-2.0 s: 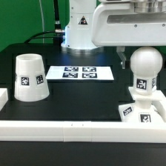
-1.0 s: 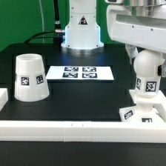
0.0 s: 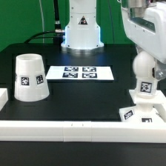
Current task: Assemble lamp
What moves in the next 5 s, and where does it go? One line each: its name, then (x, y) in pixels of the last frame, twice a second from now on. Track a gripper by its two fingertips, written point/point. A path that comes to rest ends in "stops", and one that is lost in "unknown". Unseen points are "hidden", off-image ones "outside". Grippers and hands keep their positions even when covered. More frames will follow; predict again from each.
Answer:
gripper: (145, 65)/(158, 76) (137, 65)/(165, 73) (133, 67)/outside (130, 69)/outside (132, 70)/(164, 65) (134, 73)/(157, 64) (147, 75)/(152, 64) (154, 75)/(146, 63) (153, 75)/(143, 65) (150, 75)/(145, 65) (140, 73)/(154, 66)

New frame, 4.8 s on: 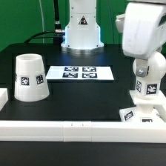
gripper: (143, 74)/(151, 66) (136, 72)/(158, 67) (134, 70)/(162, 68) (133, 68)/(165, 70) (136, 66)/(163, 73) (135, 65)/outside (131, 68)/outside (132, 72)/(165, 66) (142, 72)/(162, 64) (145, 74)/(157, 64) (145, 74)/(153, 65)

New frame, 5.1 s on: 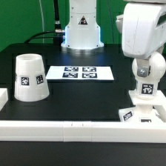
white lamp bulb: (148, 74) (146, 71) (134, 68) (129, 67) stops
white lamp base: (144, 114) (138, 109) (131, 107) (125, 106) stops
gripper: (145, 74)/(153, 65) (138, 71)/(156, 64) (131, 68)/(160, 64) (126, 59)/(159, 55) (115, 43)/(148, 39) (115, 43)/(148, 39) (77, 38)/(106, 32) (74, 43)/(102, 37) (51, 50)/(77, 44) (47, 50)/(73, 43) (34, 49)/(61, 42)

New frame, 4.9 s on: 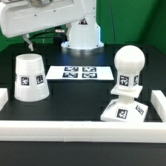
white lamp shade: (31, 78) (31, 78) (31, 78) (39, 76) (48, 73) (68, 55) (77, 48) (83, 31) (104, 21) (131, 24) (134, 30)
gripper: (36, 49)/(62, 42) (31, 55)/(57, 48) (35, 64)/(56, 58) (45, 61)/(48, 60) (53, 59)/(54, 59) (80, 40)/(82, 40) (88, 30)/(90, 29) (92, 15)/(94, 15) outside (153, 1)/(156, 1) (149, 7)/(152, 7)

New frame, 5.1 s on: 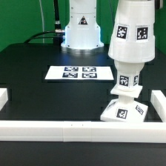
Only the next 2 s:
white lamp shade: (134, 31) (130, 45) (129, 59) (127, 66) (127, 74)
gripper: (149, 10)/(152, 10) (145, 27)/(147, 27) (144, 42)/(146, 41) (142, 47)/(144, 46) (134, 45)/(154, 41)

